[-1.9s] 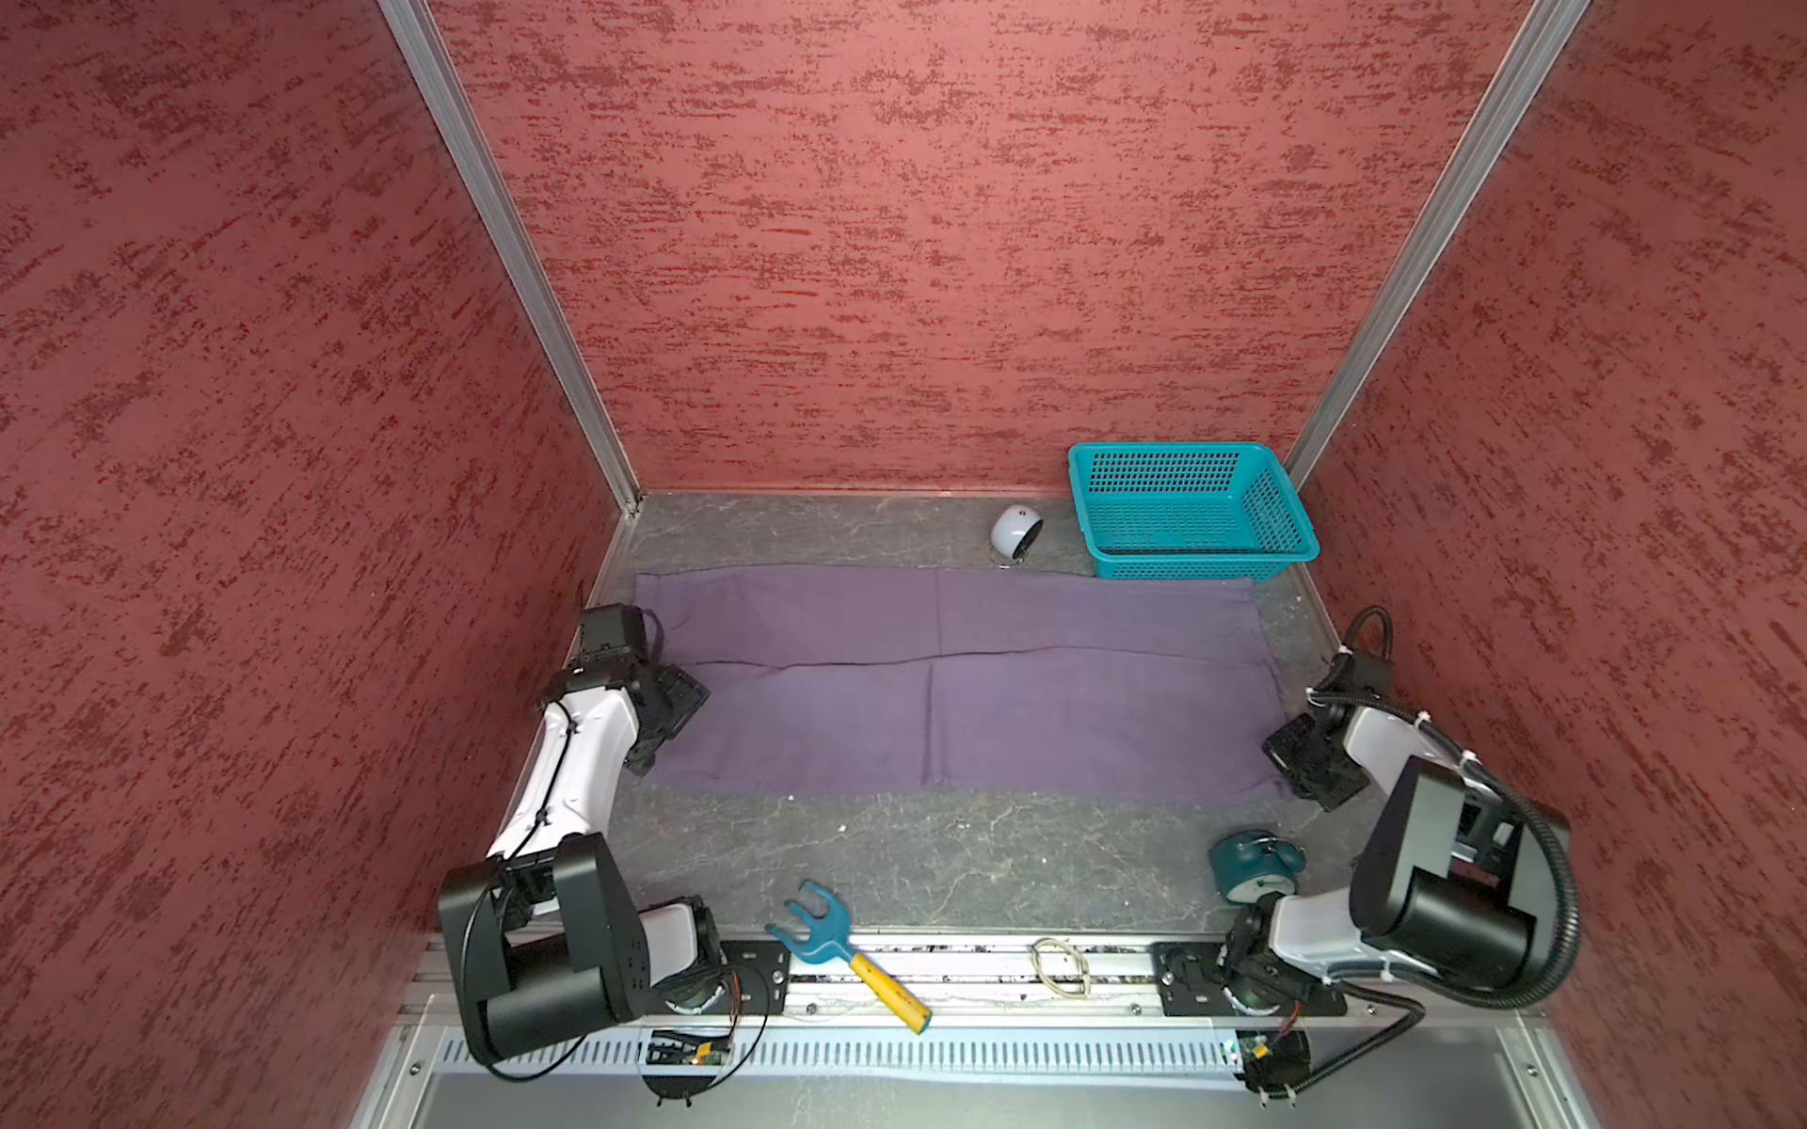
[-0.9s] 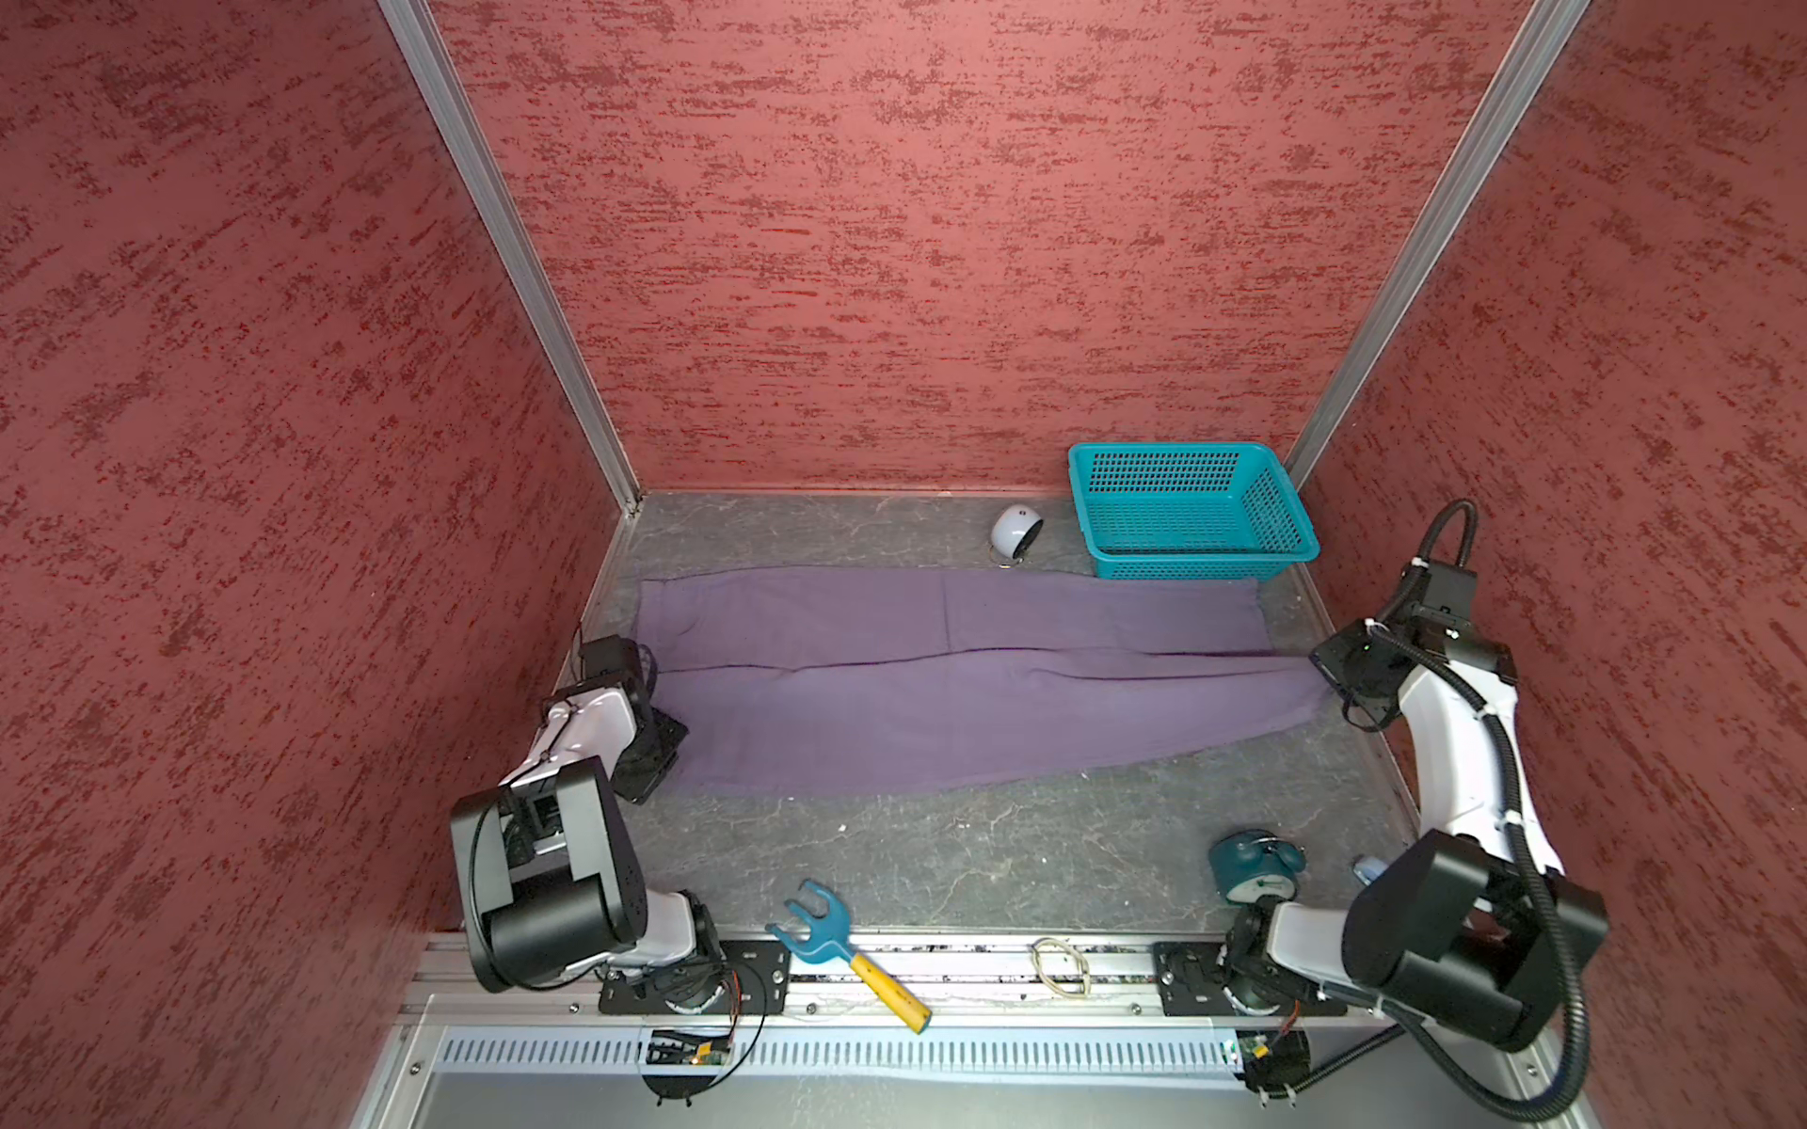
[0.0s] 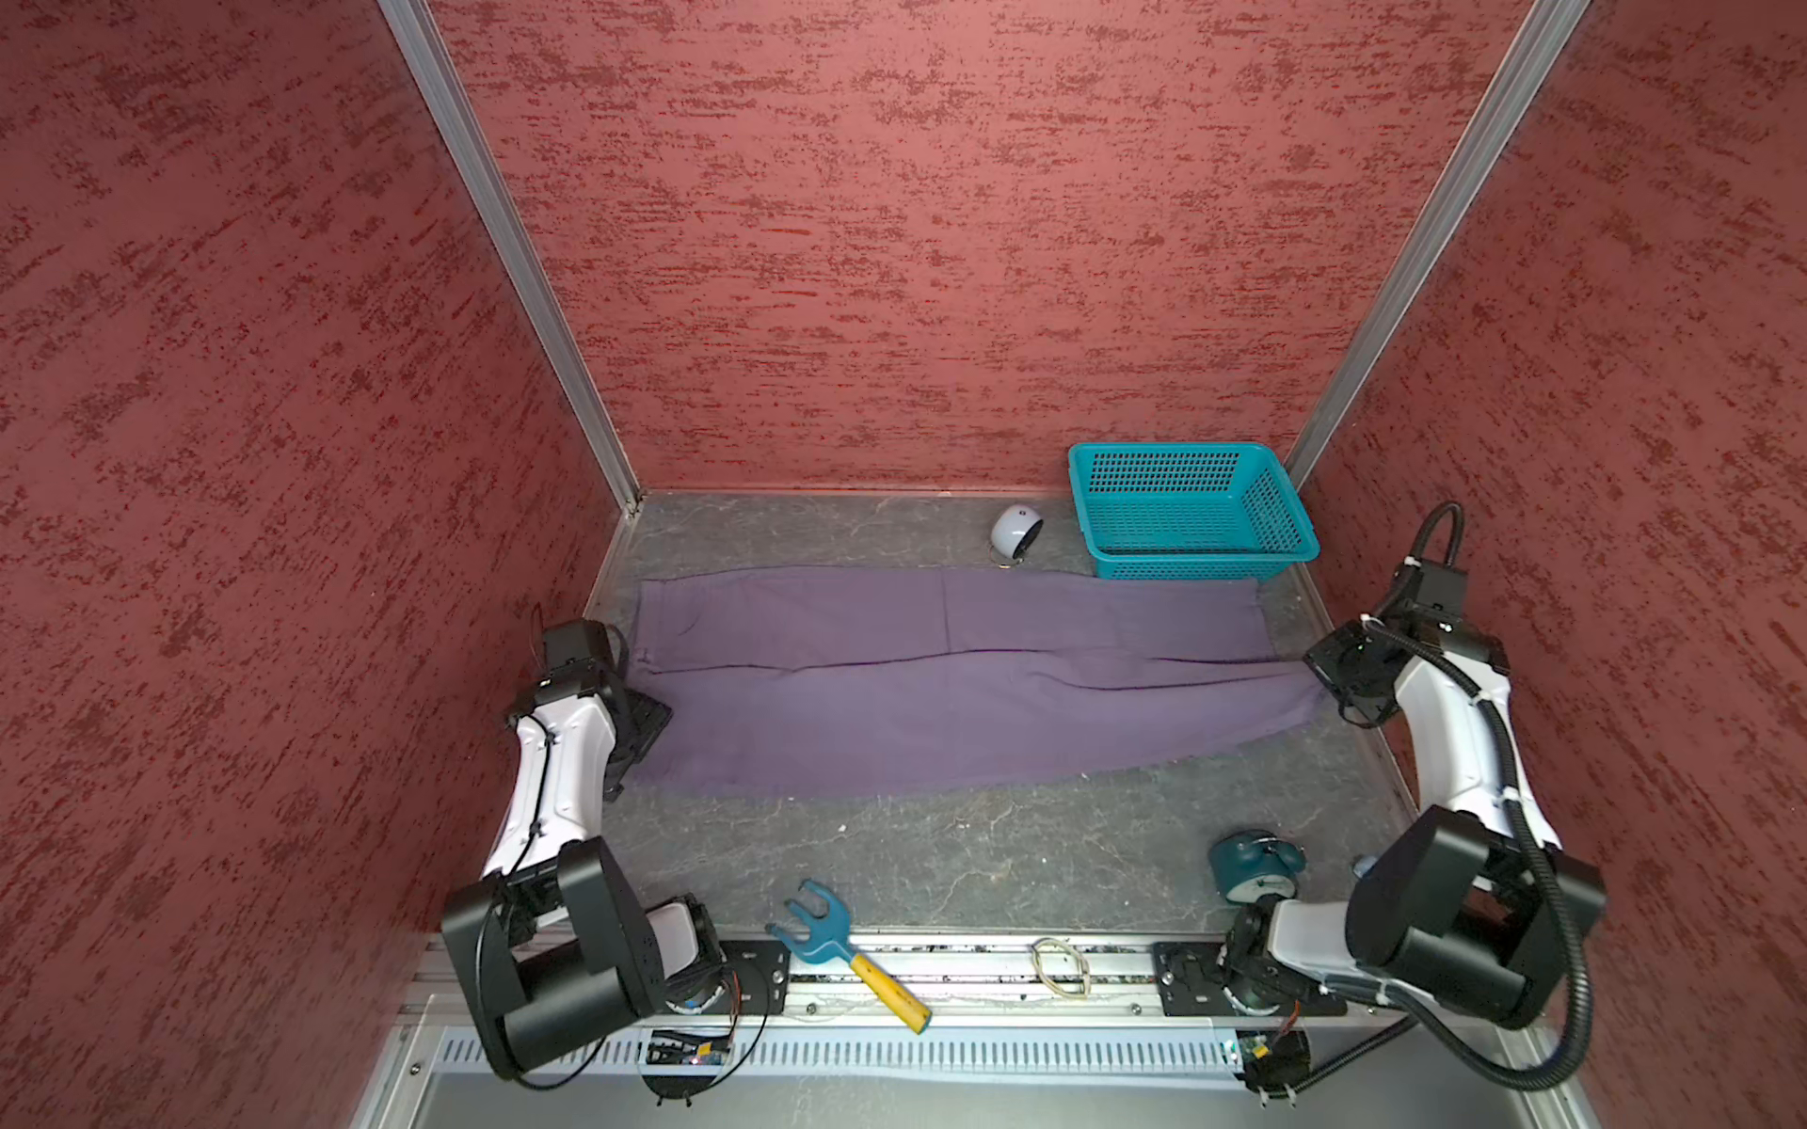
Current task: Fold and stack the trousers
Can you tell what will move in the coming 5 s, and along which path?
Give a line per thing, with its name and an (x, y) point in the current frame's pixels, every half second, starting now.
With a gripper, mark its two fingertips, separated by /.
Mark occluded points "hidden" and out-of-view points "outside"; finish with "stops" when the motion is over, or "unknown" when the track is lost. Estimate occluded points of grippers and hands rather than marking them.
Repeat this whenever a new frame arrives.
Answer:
purple trousers: (946, 677) (946, 677) (949, 675) (961, 664) (968, 652) (963, 671) (963, 692) (963, 703) (968, 725) stops
robot's left gripper: (617, 780)/(652, 730) (631, 793)/(669, 743) (652, 746)/(655, 742) (595, 704)/(598, 700) (581, 668)/(583, 664) (602, 784)/(603, 779) (596, 774)/(598, 769) (626, 780)/(628, 775) (590, 799)/(604, 753) (647, 659)/(684, 615) (681, 668)/(720, 631)
robot's right gripper: (1328, 677)/(1330, 679) (1327, 675)/(1328, 676) (1327, 675)/(1329, 676) (1337, 659)/(1339, 661) (1368, 591)/(1369, 593) (1339, 713)/(1341, 714) (1340, 716)/(1342, 718) (1328, 739)/(1330, 741) (1330, 745)/(1344, 761) (1280, 625)/(1288, 631) (1217, 660)/(1229, 668)

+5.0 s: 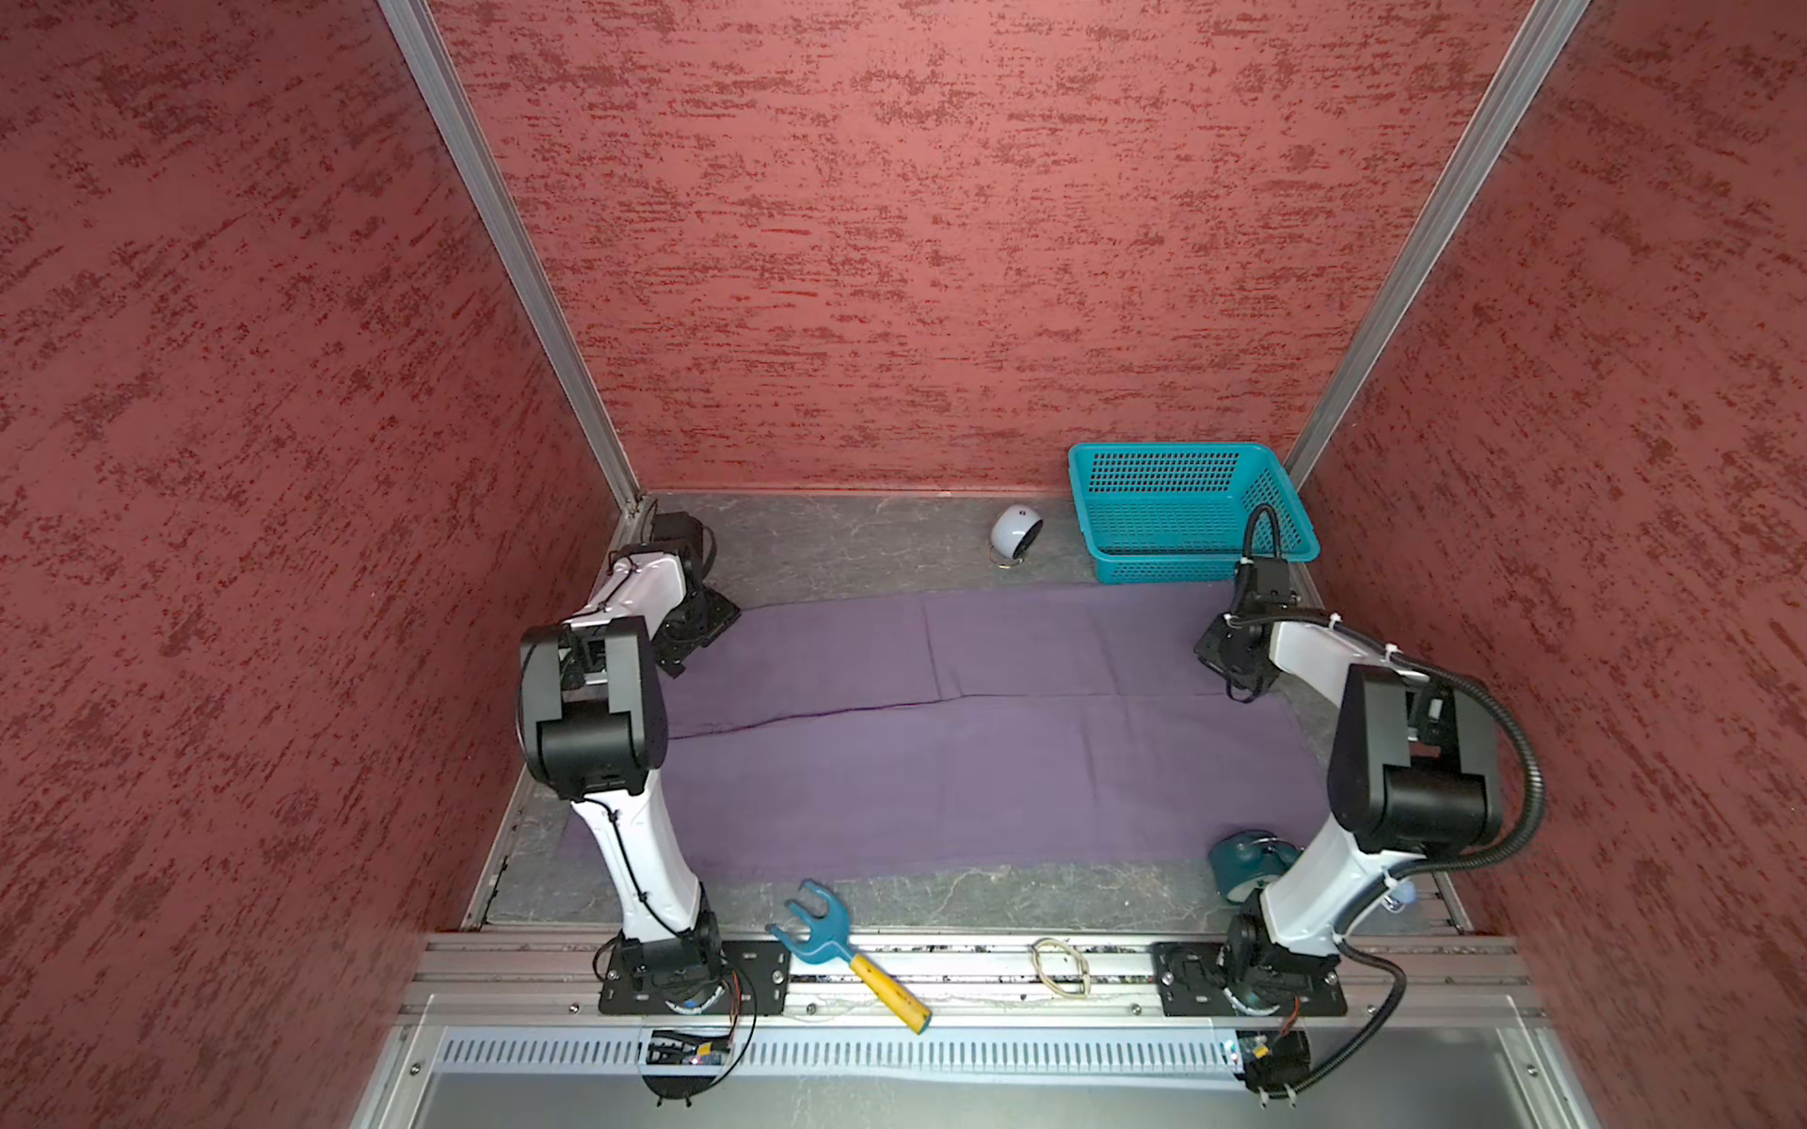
purple trousers: (966, 739) (966, 739) (937, 714) (929, 708) (929, 708) (929, 708) (929, 708) (929, 709) (926, 712) stops
robot's left gripper: (681, 668)/(720, 631) (712, 639)/(716, 636) (693, 575)/(694, 575) (688, 619)/(731, 588) (629, 674)/(673, 627) (642, 699)/(688, 652) (789, 682)/(831, 666) (882, 765)/(925, 765) (886, 814)/(927, 821) (870, 803)/(924, 802) (799, 662)/(849, 638)
robot's right gripper: (1217, 660)/(1229, 668) (1209, 659)/(1209, 659) (1213, 626)/(1214, 626) (1195, 631)/(1219, 648) (1237, 638)/(1237, 639) (1249, 627)/(1249, 627) (1268, 618)/(1269, 619) (1235, 646)/(1236, 647) (1224, 645)/(1225, 646) (1224, 644)/(1226, 645) (1251, 641)/(1255, 644)

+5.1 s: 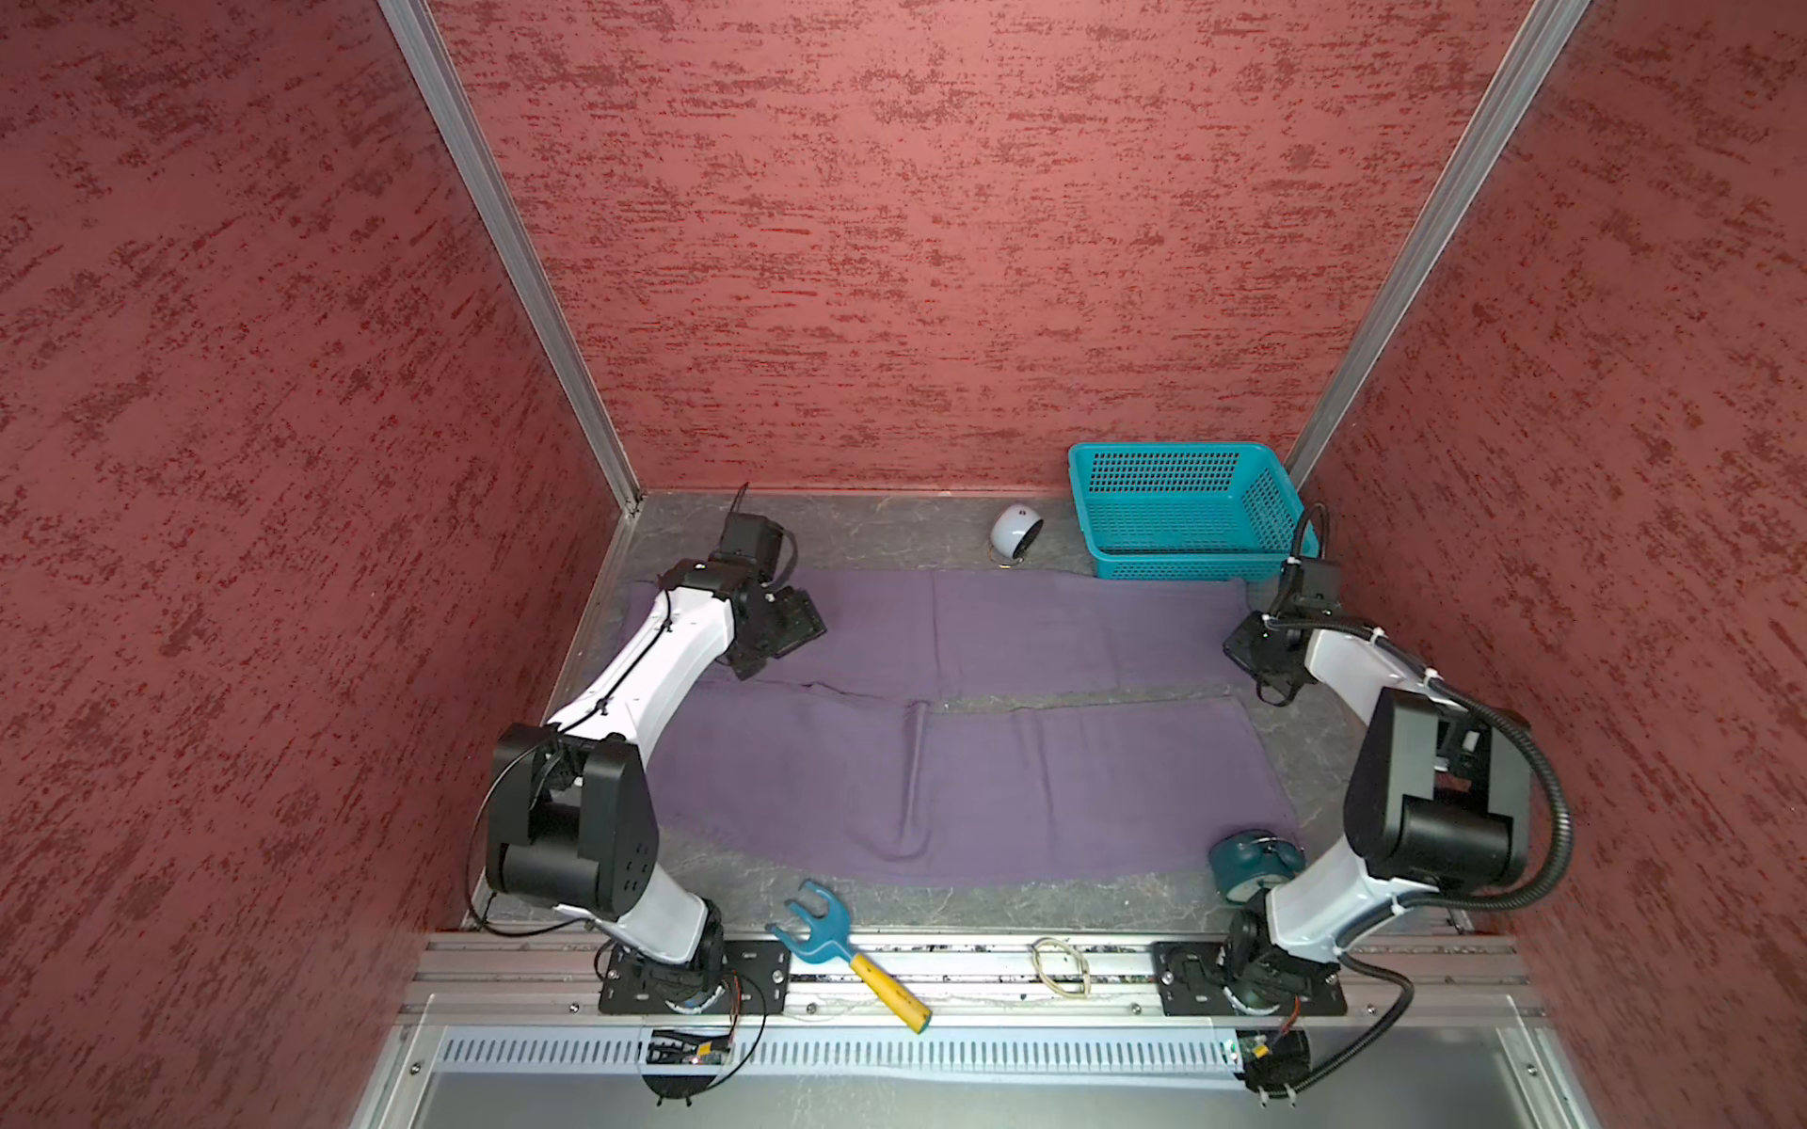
robot's left gripper: (768, 660)/(816, 632) (691, 678)/(727, 641) (664, 682)/(697, 641) (645, 614)/(684, 565) (648, 682)/(686, 630) (645, 695)/(680, 641) stops
robot's right gripper: (1245, 658)/(1250, 662) (1236, 673)/(1241, 677) (1244, 676)/(1249, 681) (1256, 715)/(1277, 734) (1242, 770)/(1263, 792) (1261, 747)/(1278, 769) (1296, 755)/(1313, 779) (1316, 737)/(1337, 770) (1292, 764)/(1331, 836) (1299, 776)/(1330, 850) (1310, 782)/(1322, 814)

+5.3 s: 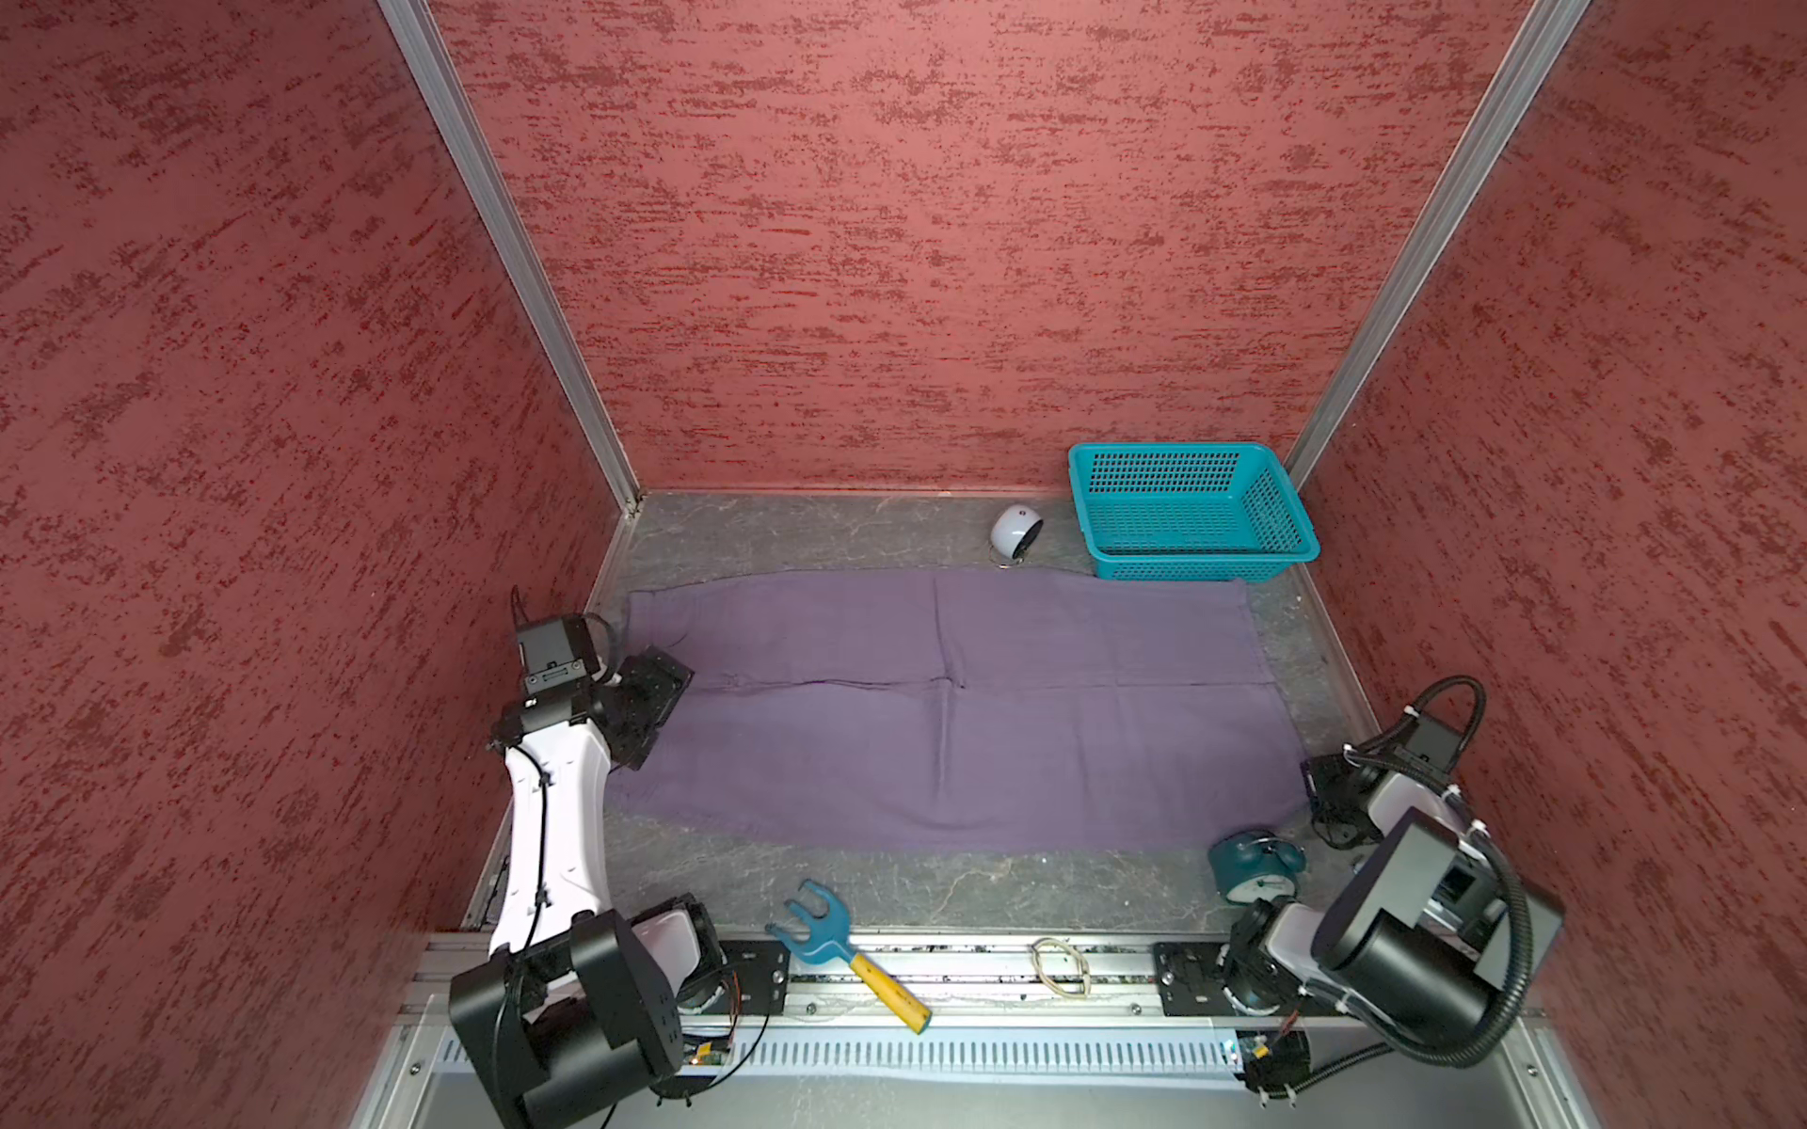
purple trousers: (943, 711) (943, 711) (943, 711) (944, 711) (946, 711) (946, 708) (948, 694) (946, 682) (935, 678) stops
robot's left gripper: (658, 729)/(690, 673) (650, 790)/(691, 719) (649, 848)/(675, 770) (613, 834)/(633, 757) (604, 783)/(608, 757) (583, 766)/(583, 764) (524, 741)/(524, 738) (530, 718)/(530, 715) (539, 684)/(539, 681) stops
robot's right gripper: (1312, 792)/(1313, 795) (1304, 783)/(1305, 786) (1300, 778)/(1302, 782) (1296, 773)/(1297, 776) (1297, 776)/(1298, 779) (1301, 775)/(1301, 778) (1340, 732)/(1340, 735) (1365, 676)/(1365, 679) (1330, 637)/(1330, 640) (1349, 624)/(1349, 627) (1336, 634)/(1336, 637)

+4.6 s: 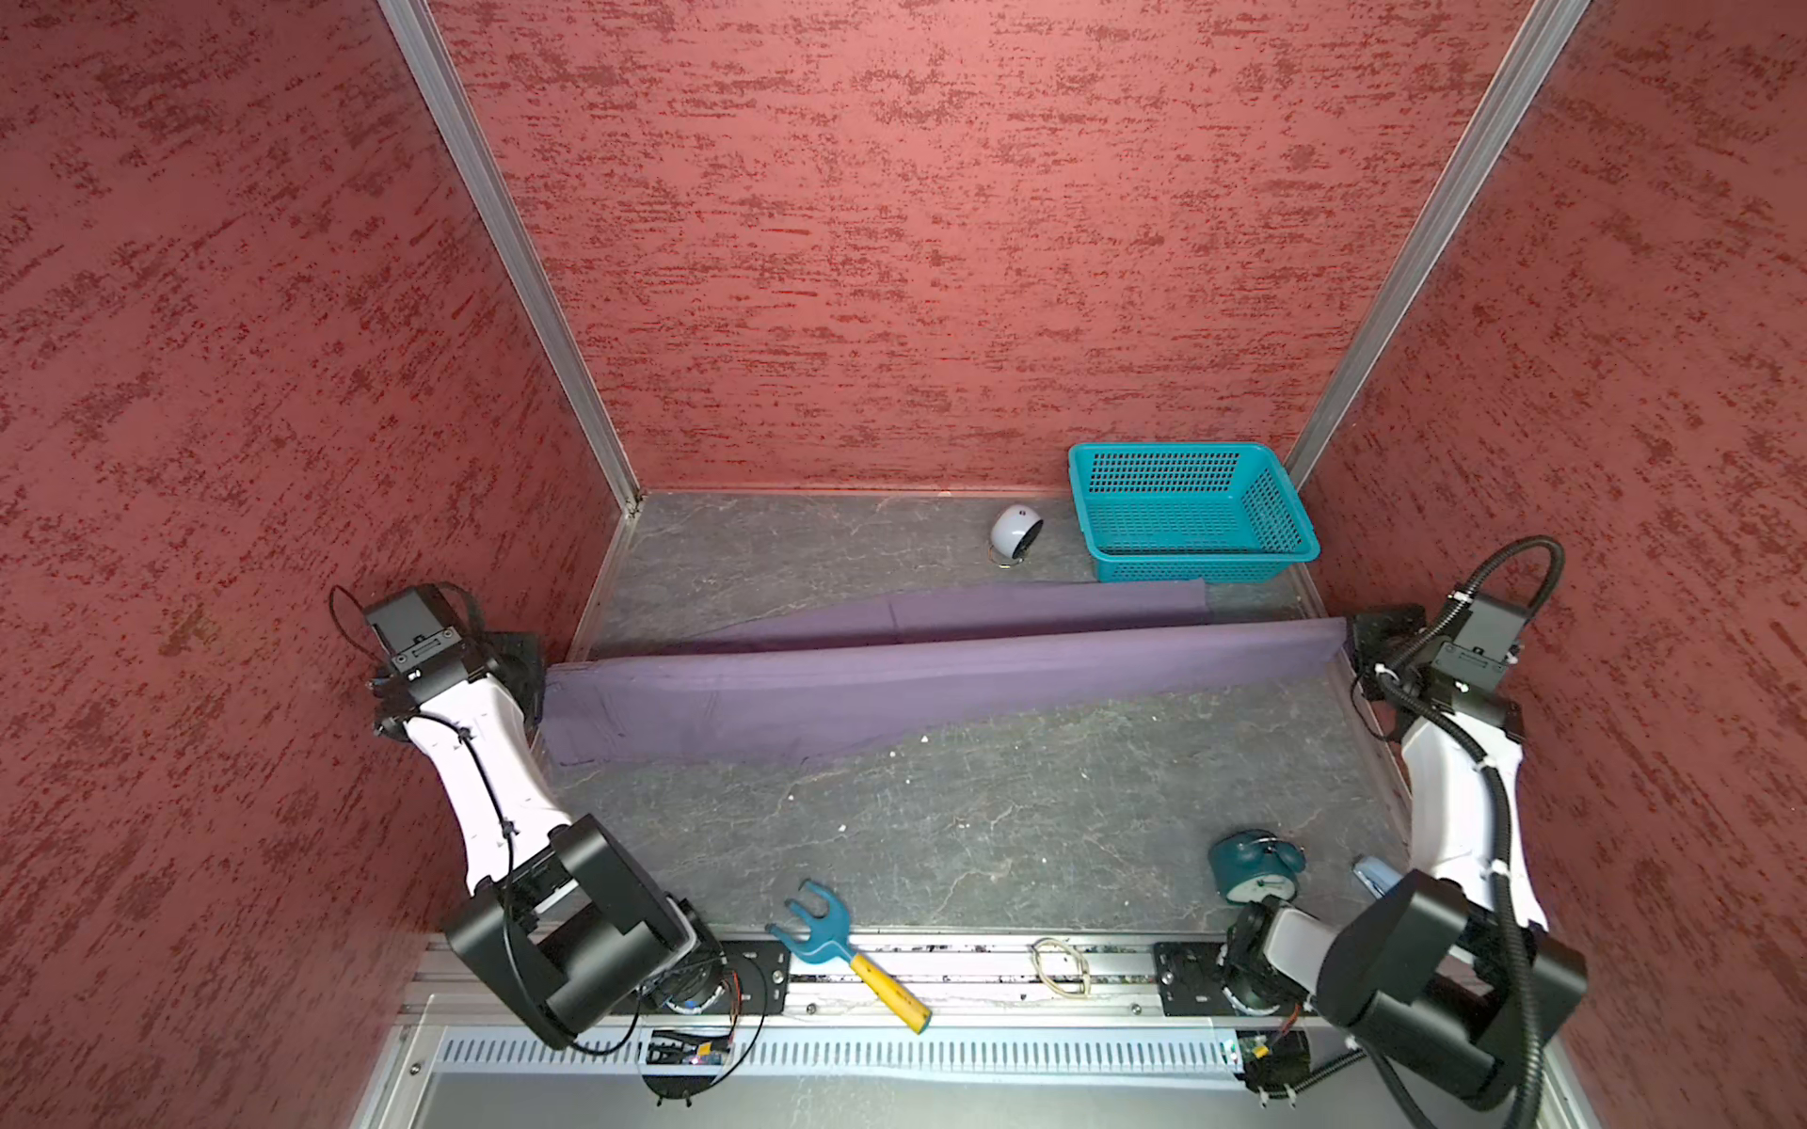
robot's left gripper: (530, 676)/(530, 673) (552, 669)/(552, 666) (551, 641)/(552, 638) (539, 653)/(540, 651) (563, 650)/(564, 647) (562, 627)/(563, 624) (567, 621)/(568, 618) (550, 626)/(551, 624) (593, 589)/(594, 586) (575, 614)/(598, 570) (589, 604)/(604, 577)
robot's right gripper: (1358, 622)/(1359, 625) (1320, 629)/(1320, 632) (1305, 603)/(1305, 606) (1409, 621)/(1410, 624) (1340, 640)/(1341, 643) (1312, 586)/(1313, 589) (1323, 591)/(1325, 594) (1341, 618)/(1341, 621) (1278, 585)/(1279, 587) (1262, 579)/(1277, 611) (1279, 634)/(1283, 640)

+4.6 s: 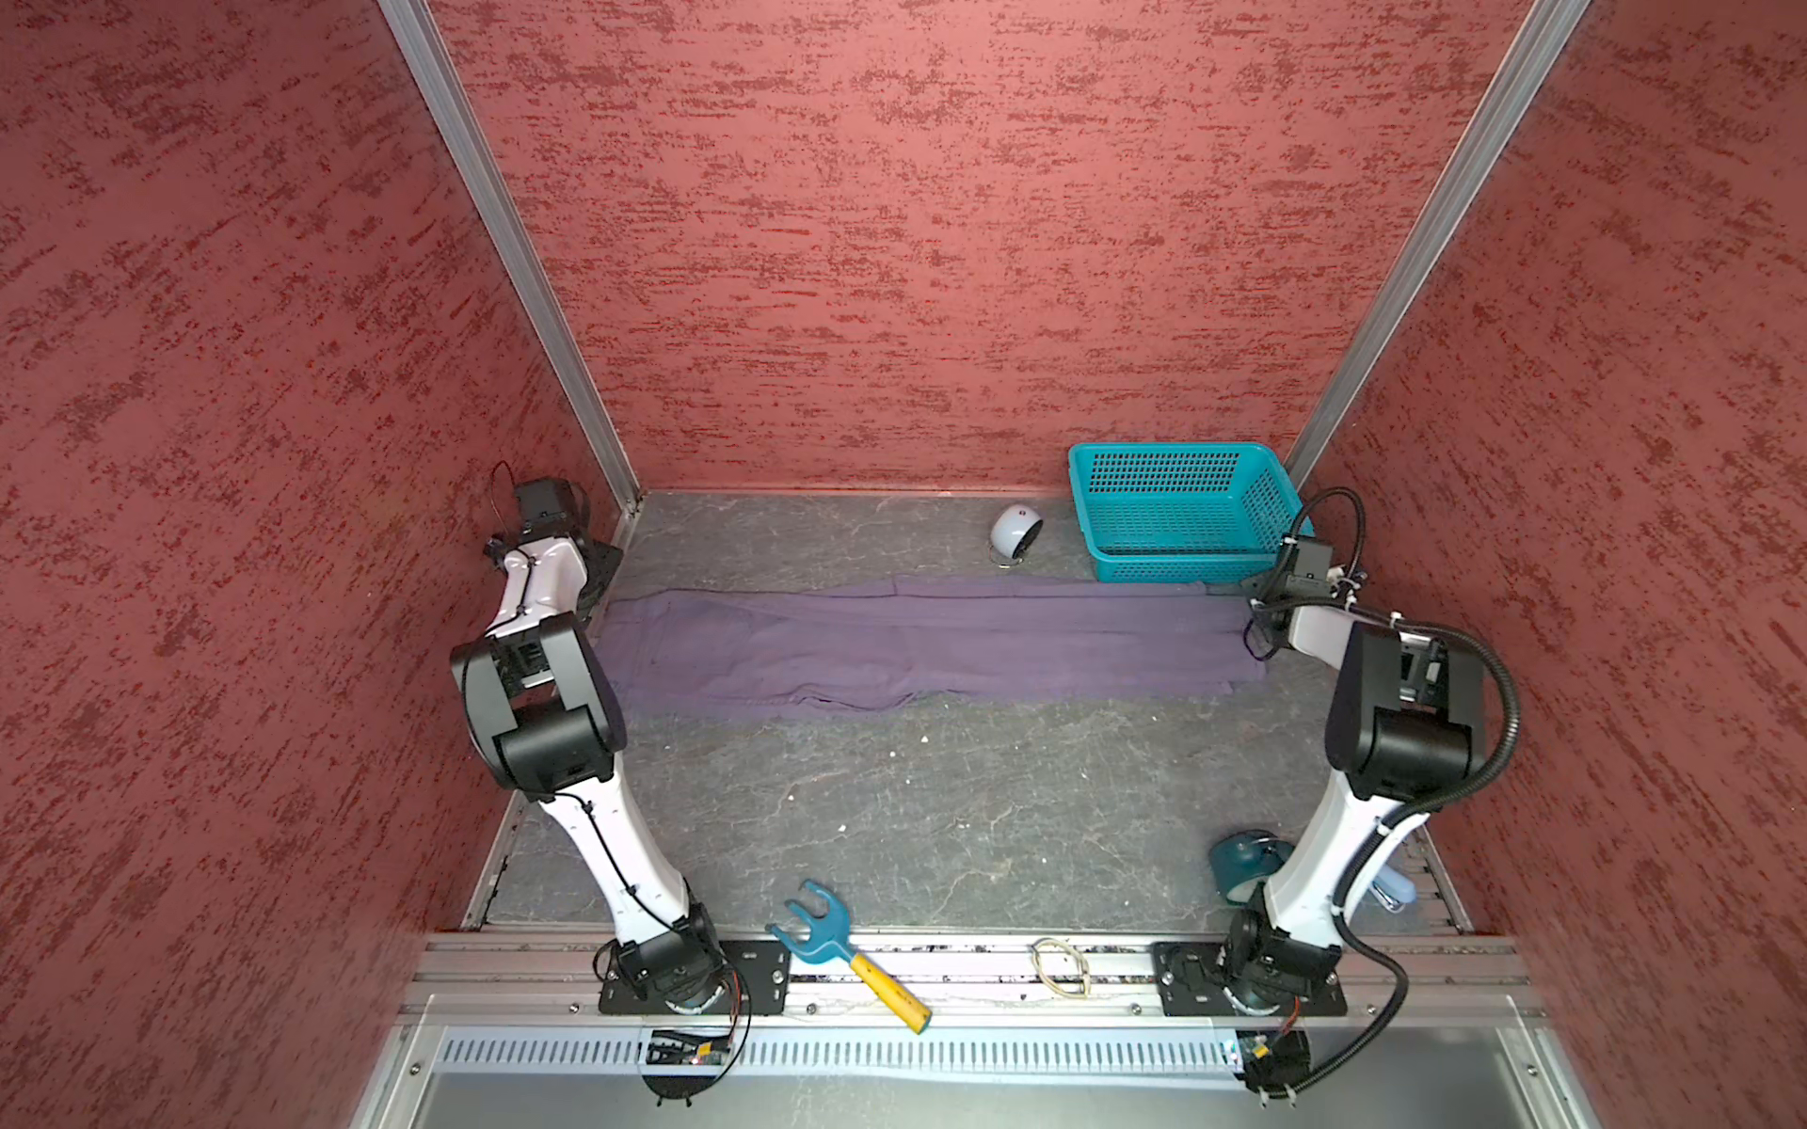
purple trousers: (926, 646) (926, 646) (926, 646) (926, 646) (926, 646) (928, 646) (943, 663) (953, 676) stops
robot's left gripper: (576, 612)/(599, 568) (603, 625)/(620, 598) (641, 668)/(652, 650) (643, 683)/(656, 663) (644, 684)/(656, 665) (638, 686)/(649, 667) (638, 689)/(649, 671) (641, 689)/(651, 672) (630, 683)/(651, 647) (682, 631)/(701, 608) (777, 621)/(795, 608)
robot's right gripper: (1264, 582)/(1279, 613) (1267, 656)/(1276, 667) (1237, 685)/(1248, 695) (1209, 682)/(1225, 695) (1213, 677)/(1231, 692) (1223, 685)/(1224, 685) (1293, 721)/(1294, 722) (1302, 722)/(1302, 723) (1315, 703)/(1332, 725) (1308, 653)/(1309, 655) (1249, 682)/(1250, 683)

